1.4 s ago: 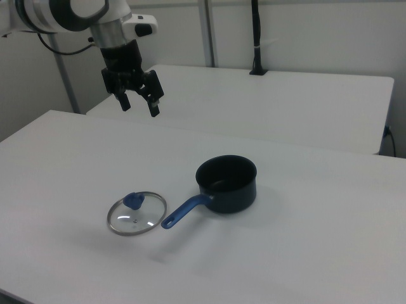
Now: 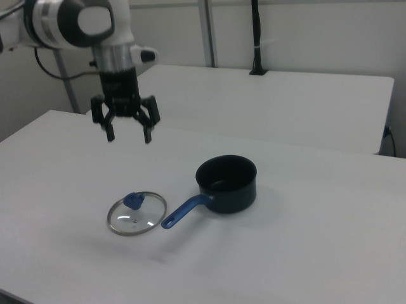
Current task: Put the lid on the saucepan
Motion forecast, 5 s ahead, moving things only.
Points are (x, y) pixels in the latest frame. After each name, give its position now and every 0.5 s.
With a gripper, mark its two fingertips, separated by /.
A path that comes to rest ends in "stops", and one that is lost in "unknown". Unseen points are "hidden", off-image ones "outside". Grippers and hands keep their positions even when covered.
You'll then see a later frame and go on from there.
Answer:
glass lid with blue knob: (137, 213) (137, 213) (137, 213) (137, 195) (137, 153) (169, 138) (231, 153) (227, 166) (224, 171) stops
gripper: (148, 142)/(114, 141) (143, 182)/(118, 176) (147, 199)/(124, 192) (139, 209)/(122, 203) (128, 174)/(117, 172) (189, 126)/(178, 123) (236, 156)/(225, 152) (234, 167)/(223, 163) (229, 175)/(217, 171) (228, 155)/(205, 147) (160, 122)/(135, 113)

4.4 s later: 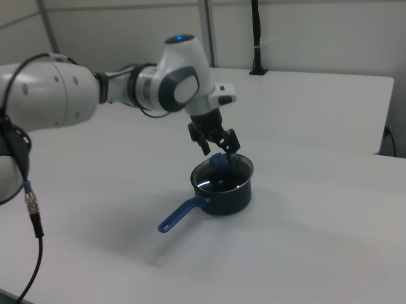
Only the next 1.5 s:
gripper: (233, 162)/(209, 154) (177, 126)/(153, 116) (142, 125)/(118, 117) (152, 119)/(126, 113)

